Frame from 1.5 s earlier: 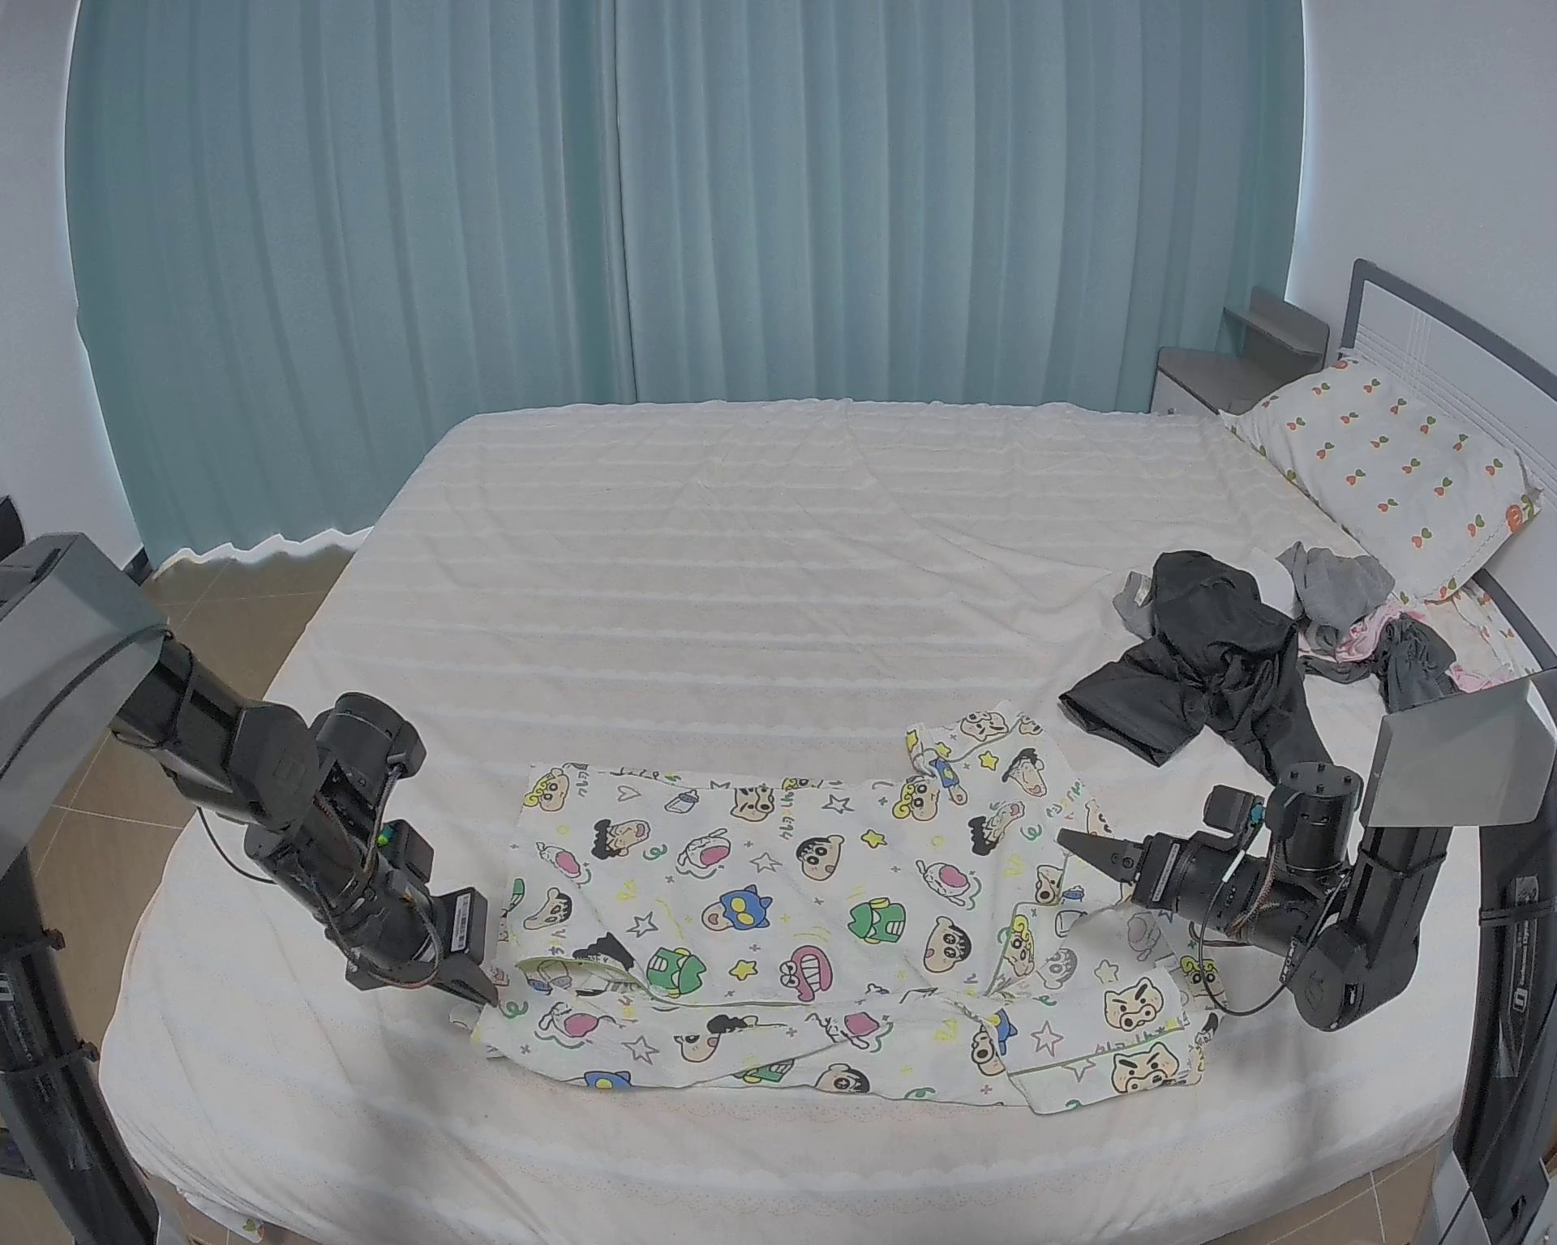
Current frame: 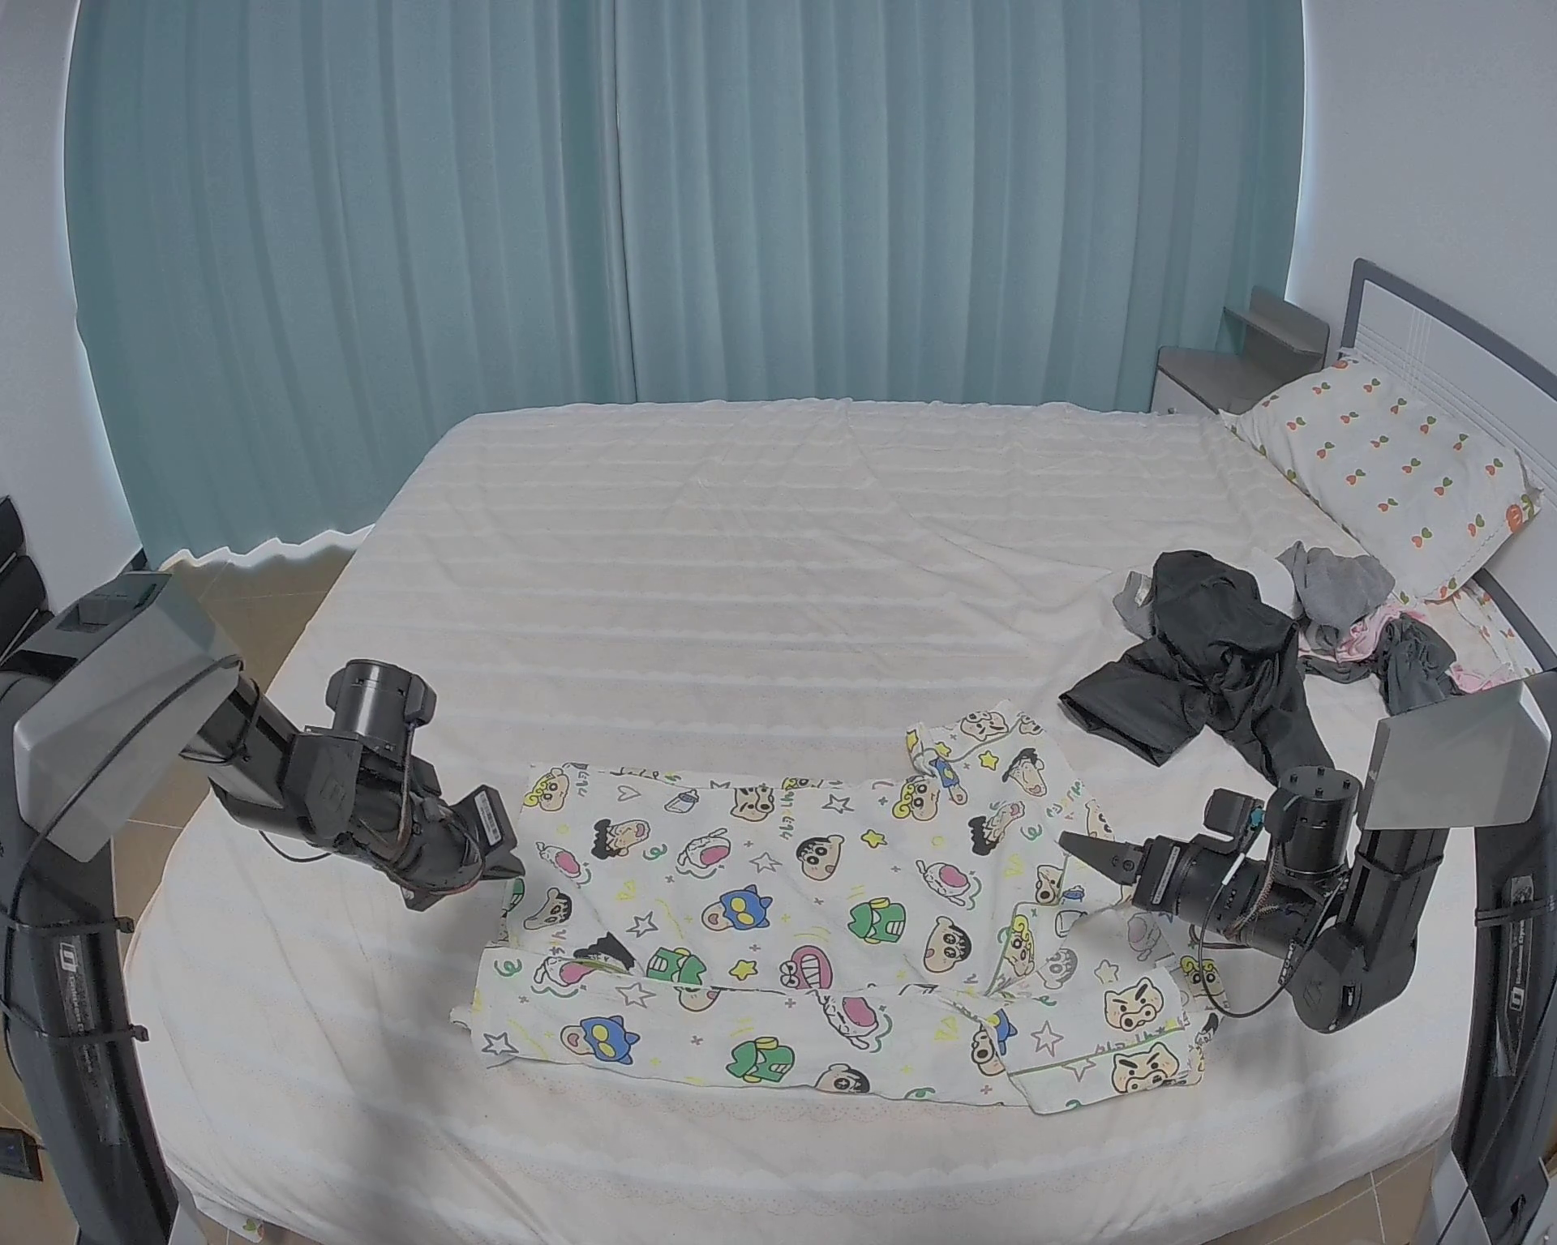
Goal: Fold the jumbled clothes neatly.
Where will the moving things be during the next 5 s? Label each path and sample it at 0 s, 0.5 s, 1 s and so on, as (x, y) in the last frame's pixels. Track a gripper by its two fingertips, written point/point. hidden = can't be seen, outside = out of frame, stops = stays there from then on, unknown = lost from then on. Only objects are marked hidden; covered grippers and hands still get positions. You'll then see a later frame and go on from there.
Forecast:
white cartoon-print shirt: (842, 929) (842, 929) (842, 929) (842, 941) (842, 957) stops
robot's left gripper: (514, 866)/(518, 863) (486, 776)/(496, 765) (474, 808)/(545, 753) (477, 821)/(550, 768) (497, 819)/(577, 783) (507, 825)/(589, 802) (519, 834)/(602, 813) (556, 821)/(560, 820) (548, 792)/(552, 791) stops
robot's right gripper: (1065, 837)/(1125, 848) (1064, 839)/(1124, 850) (1064, 841)/(1124, 853) (1063, 842)/(1123, 853) (1062, 846)/(1122, 856) (1060, 848)/(1121, 858) (1058, 848)/(1119, 858) (1060, 839)/(1121, 850) (1052, 774)/(1118, 799) (1021, 768)/(1087, 795) (1033, 785)/(1036, 786)

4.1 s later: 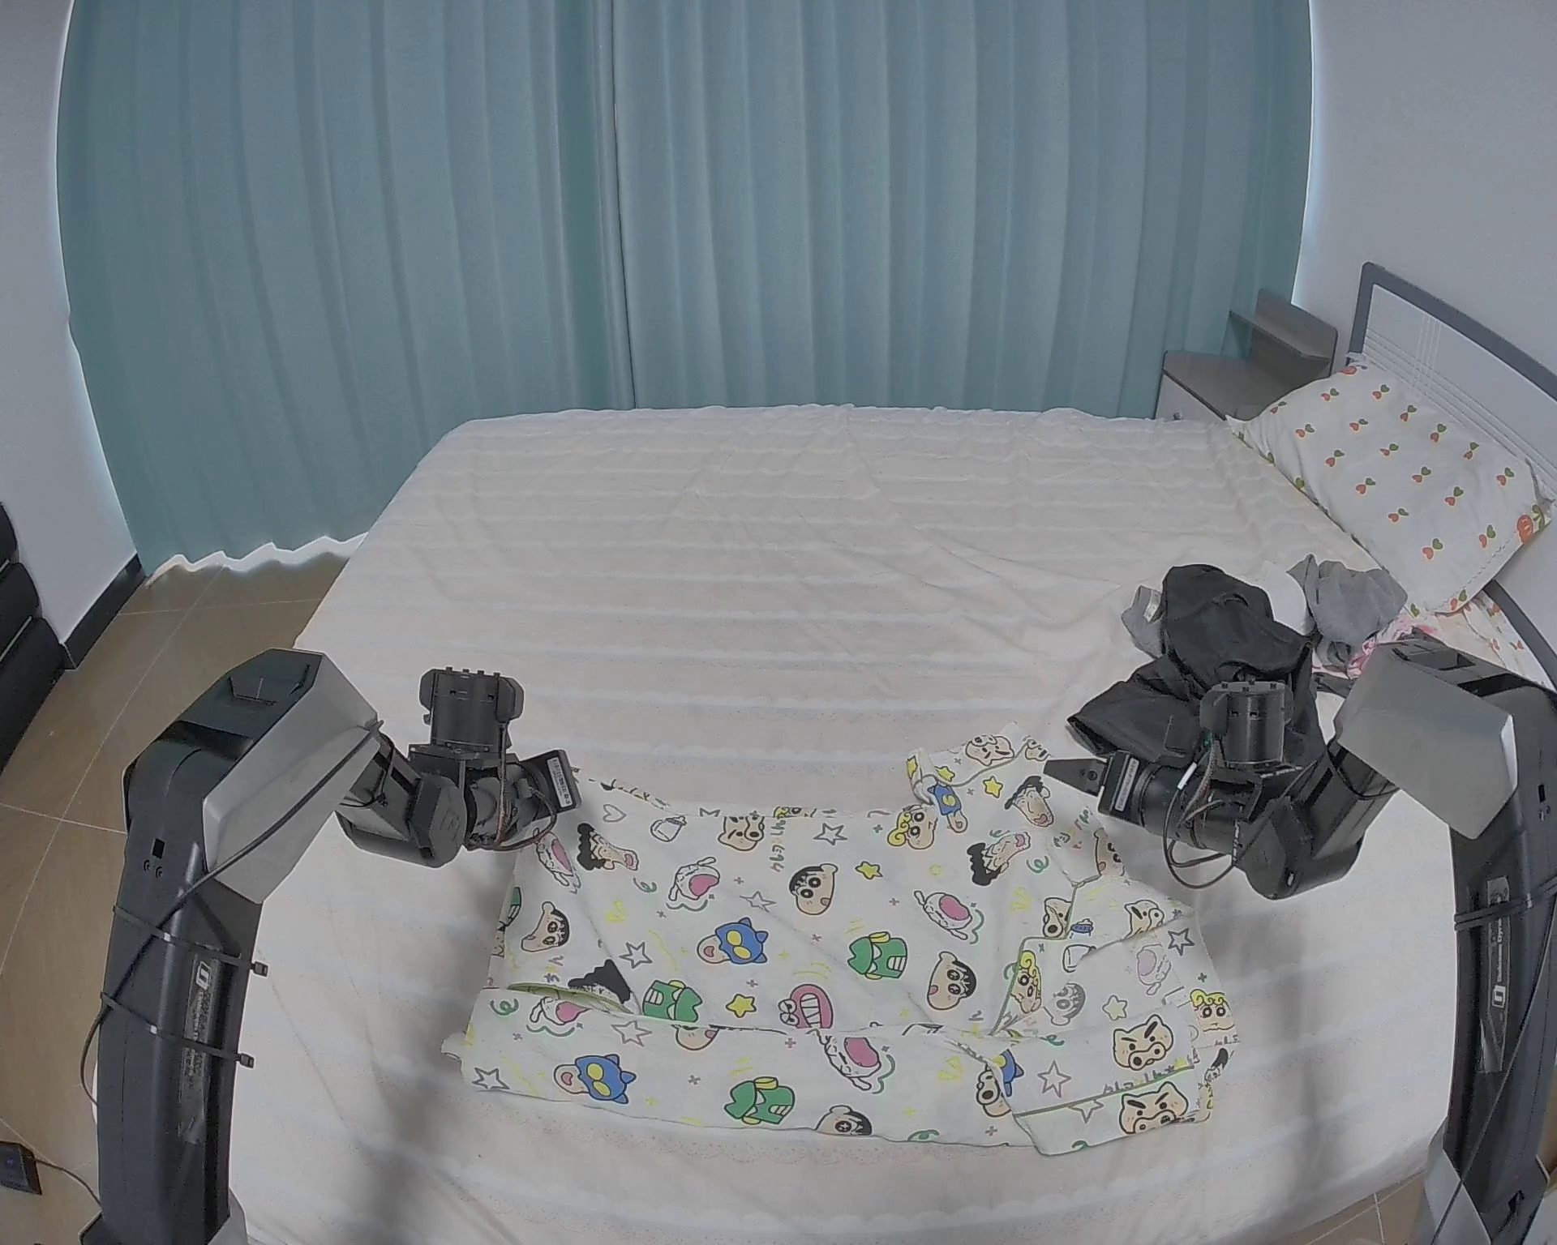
white cartoon-print shirt: (842, 961) (842, 961) (842, 960) (842, 958) (842, 960) (842, 973) (841, 991) (841, 1002) (840, 1012) stops
robot's left gripper: (548, 790)/(552, 789) (542, 792)/(547, 791) (540, 790)/(545, 788) (531, 787)/(535, 785) (520, 776)/(525, 774) (510, 804)/(514, 802) (496, 851)/(501, 850) (493, 918)/(497, 917) (496, 984)/(501, 983) (448, 987)/(532, 969) (412, 957)/(448, 877)
robot's right gripper: (1046, 764)/(1112, 790) (1014, 775)/(1079, 801) (1039, 785)/(1041, 786) (1056, 772)/(1059, 773) (1071, 773)/(1073, 775) (1087, 812)/(1089, 813) (1103, 881)/(1105, 880) (1105, 965)/(1107, 964) (1118, 997)/(1120, 996) (1096, 1007)/(1161, 987) (1156, 919)/(1220, 911)

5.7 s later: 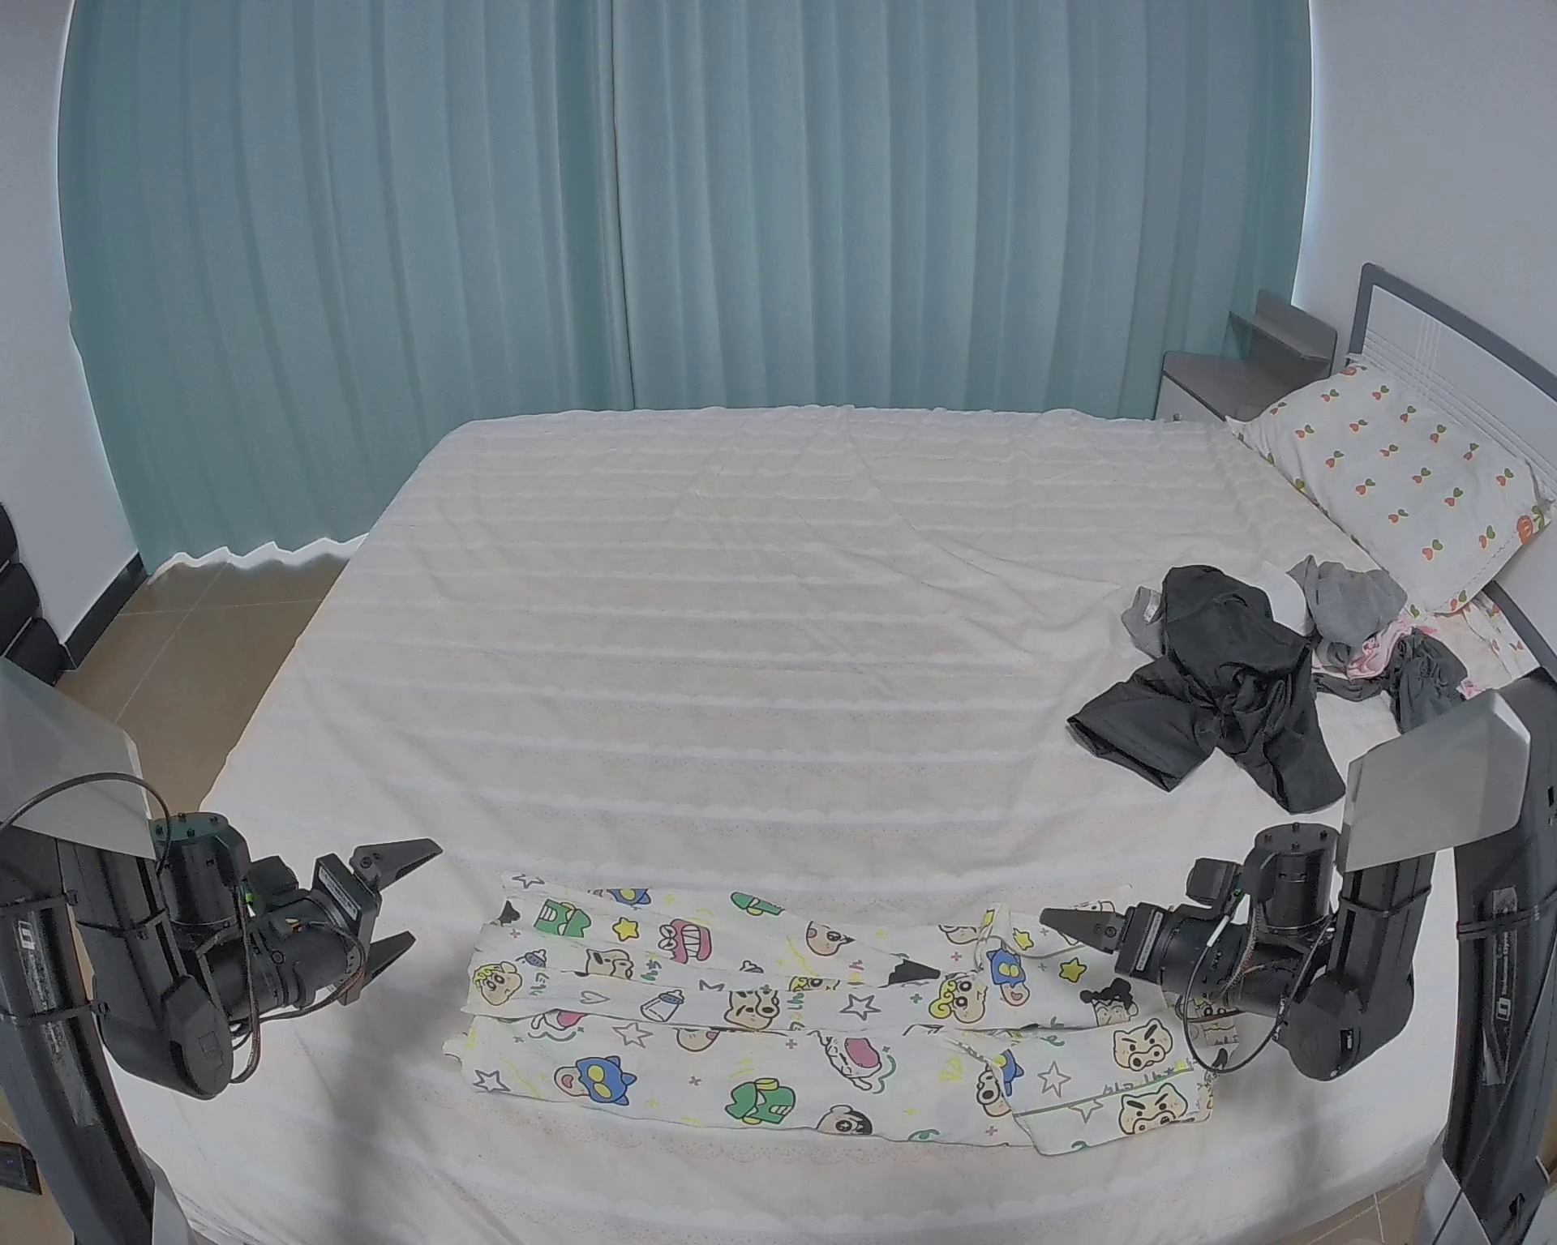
robot's left gripper: (409, 937)/(434, 853) (411, 947)/(437, 863) (413, 947)/(452, 875) (458, 939)/(524, 891) (487, 919)/(564, 885) (488, 934)/(569, 907) (516, 913)/(529, 909) (505, 905)/(509, 903) (482, 927)/(486, 926) (456, 945)/(538, 927) (516, 937)/(541, 934)
robot's right gripper: (1052, 913)/(1112, 936) (1083, 916)/(1145, 945) (1037, 896)/(1107, 919) (1015, 933)/(1088, 953) (1013, 955)/(1087, 973) stops

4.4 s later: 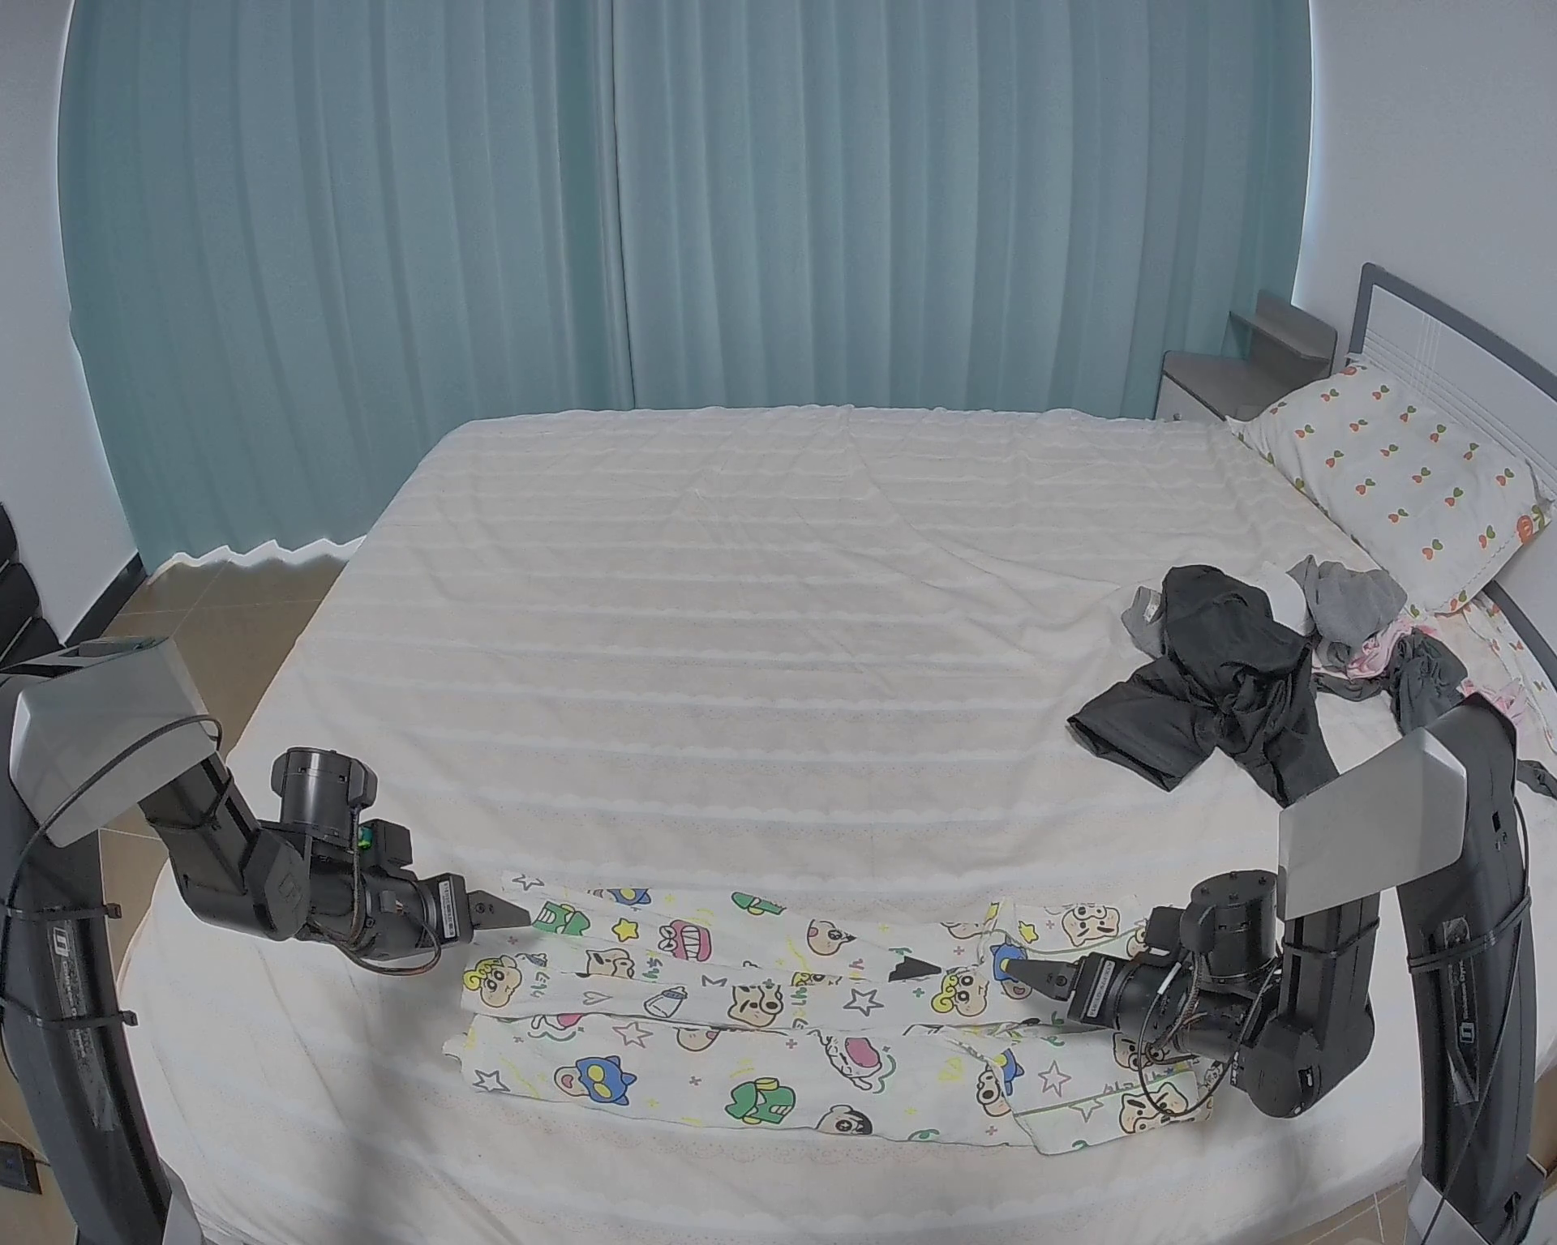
robot's left gripper: (450, 942)/(531, 923) (500, 944)/(558, 935) (513, 907)/(517, 906) (516, 832)/(520, 831) (513, 790)/(517, 790) (518, 762)/(522, 761) (521, 730)/(524, 728) (525, 782)/(528, 781) (526, 808)/(610, 792) (550, 831)/(635, 823) (586, 848)/(592, 847)

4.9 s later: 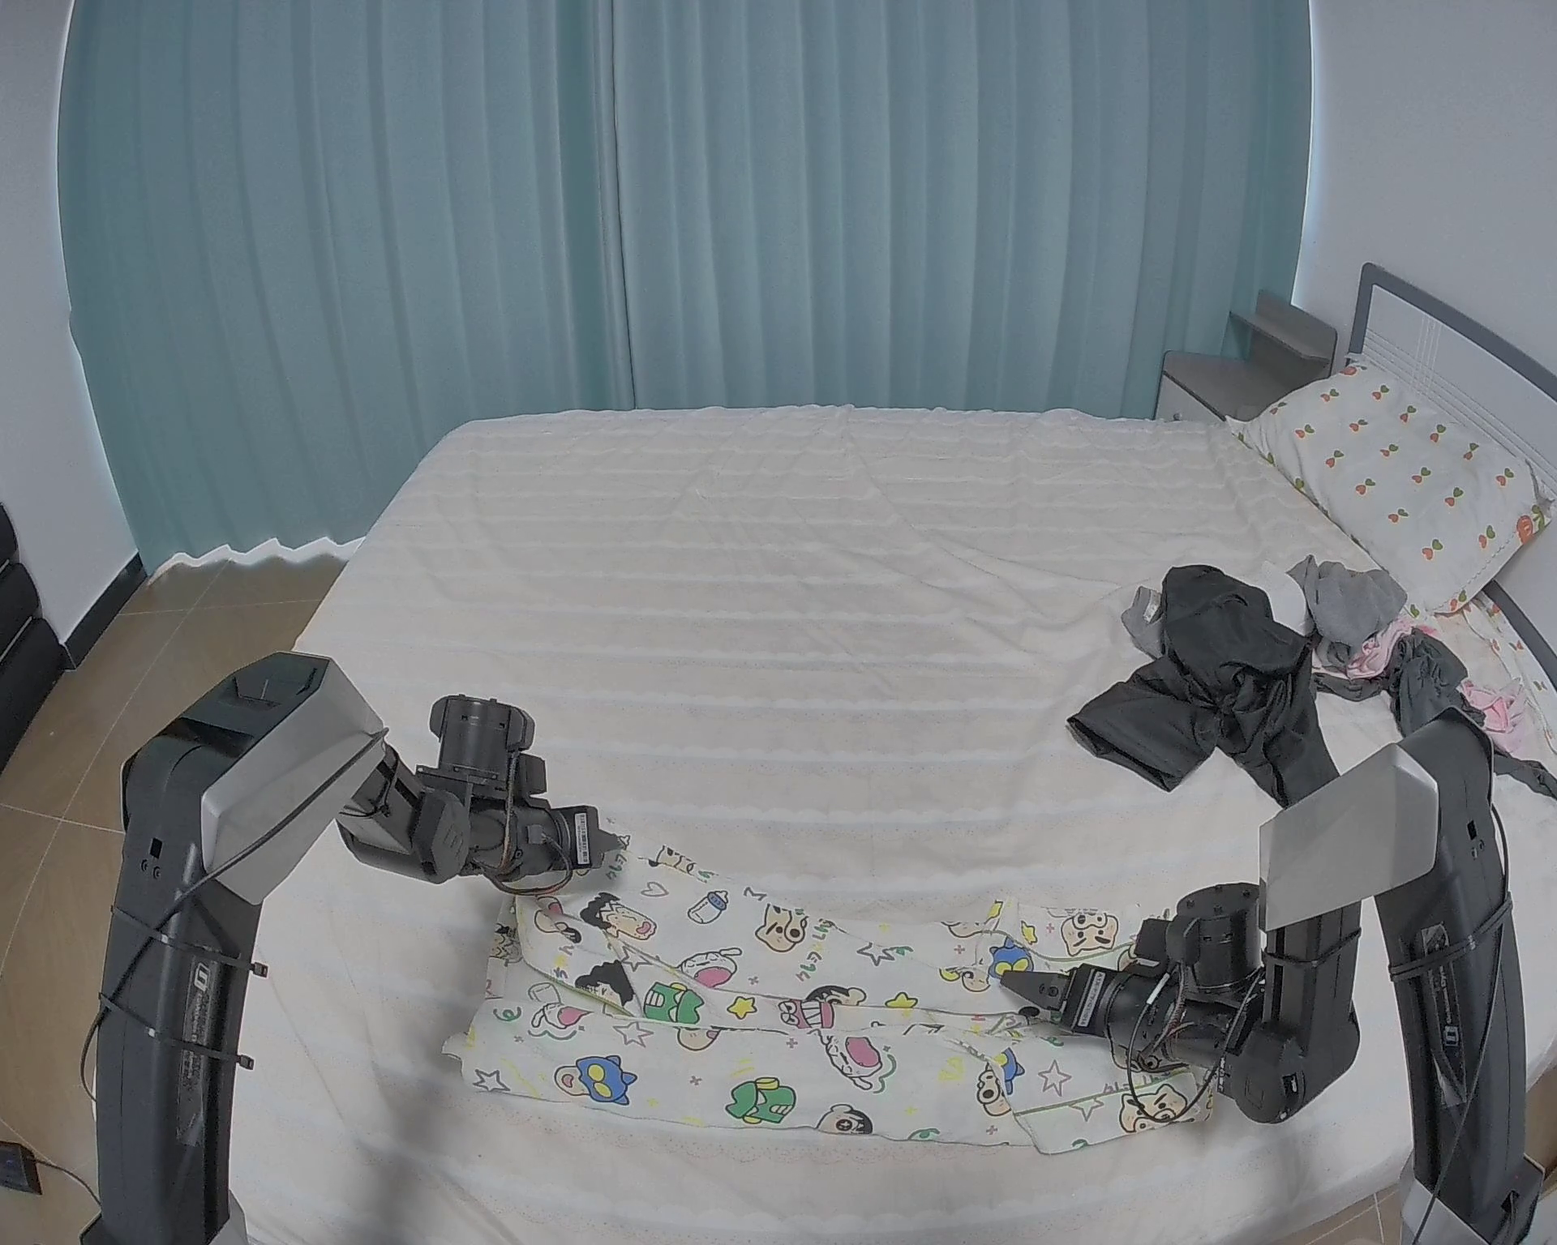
robot's left gripper: (581, 848)/(602, 846) (576, 827)/(580, 827) (555, 799)/(559, 799) (524, 821)/(528, 821) (508, 897)/(512, 897) (502, 966)/(505, 966) (460, 990)/(523, 989) (426, 953)/(509, 942) (443, 953)/(519, 925) (375, 957)/(456, 939) (412, 945)/(498, 936)

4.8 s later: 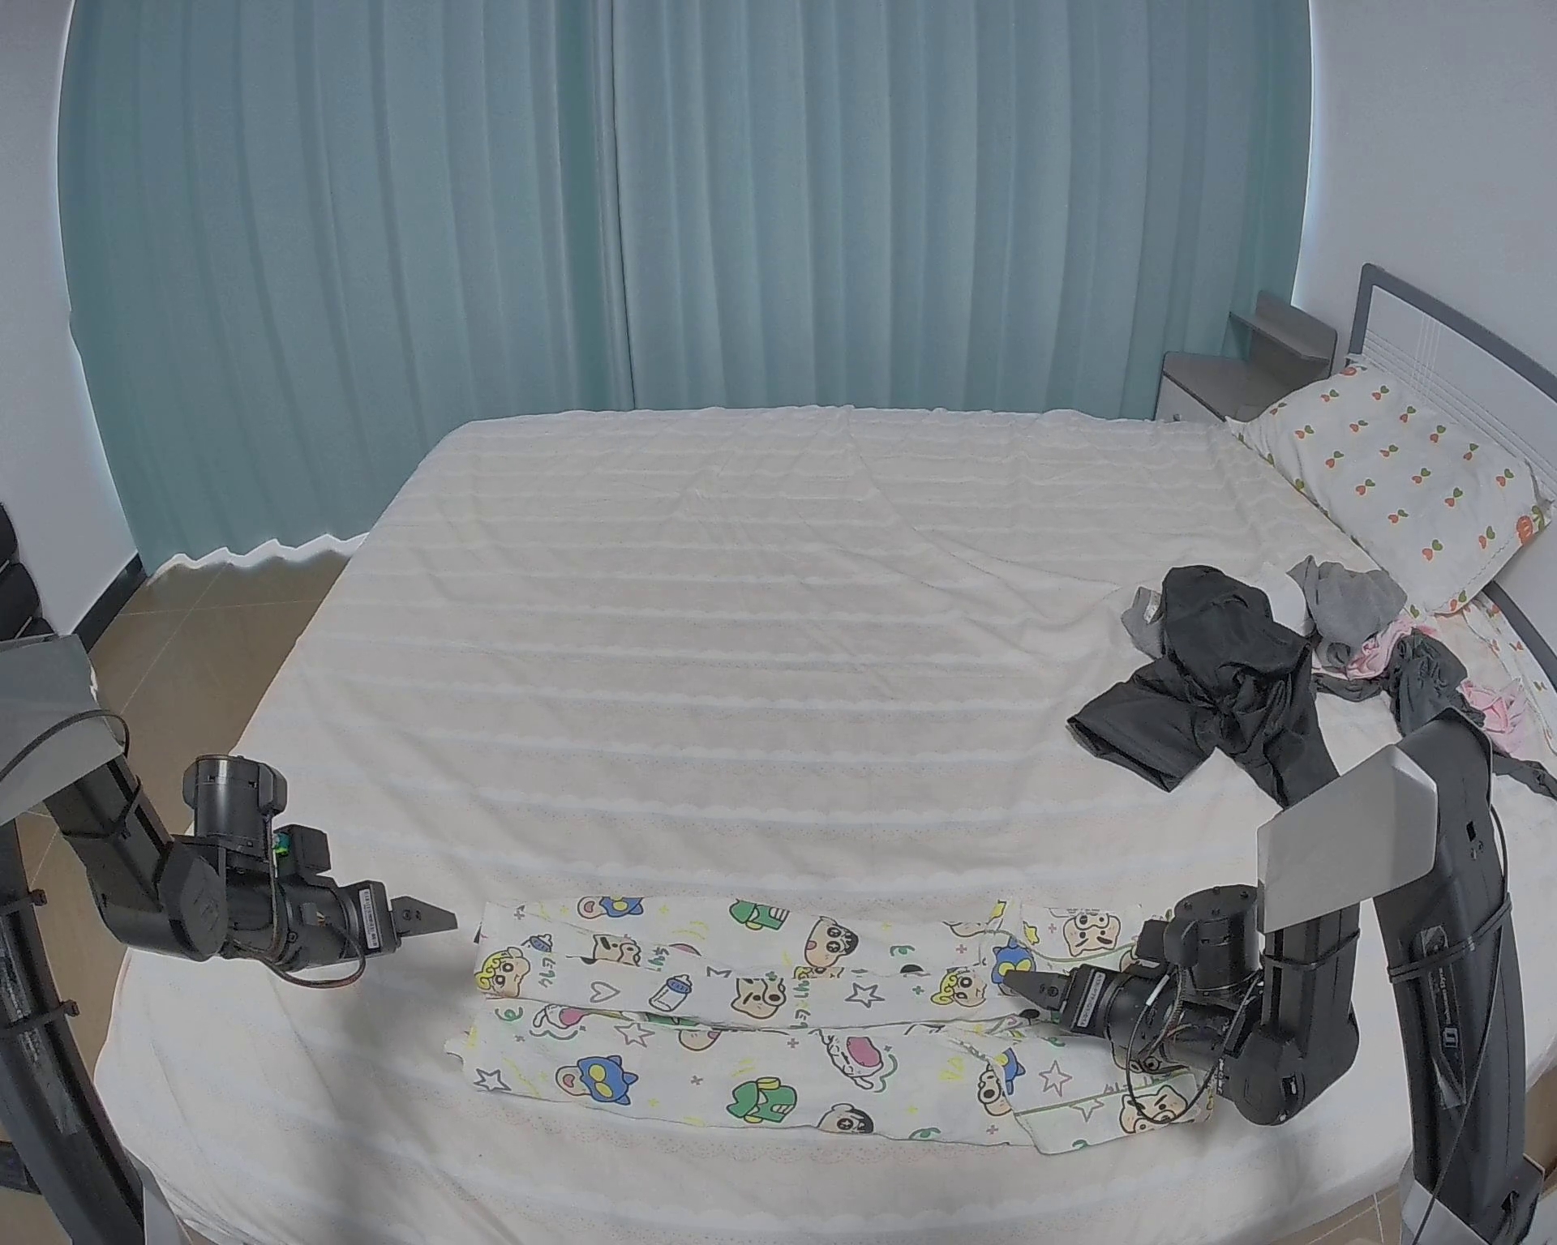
white cartoon-print shirt: (839, 1019) (839, 1019) (839, 1019) (839, 1019) (834, 1022) (819, 1024) (803, 1024) (787, 1024) (774, 1024) (774, 1024) (762, 1019)
robot's left gripper: (378, 942)/(460, 926) (460, 944)/(555, 946) (494, 959)/(591, 972) (529, 980)/(596, 995) (557, 1009)/(563, 1010) (492, 978)/(497, 979) (442, 963)/(447, 963) (409, 979)/(487, 989) (415, 1012)/(499, 1038) (457, 1016)/(462, 1017) (438, 1005)/(443, 1005)
robot's right gripper: (1015, 975)/(1091, 994) (1020, 975)/(1097, 993) (1035, 942)/(1113, 962) (1097, 931)/(1173, 964) (1139, 929)/(1199, 981) (1144, 932)/(1204, 984) (1142, 935)/(1203, 986) stops

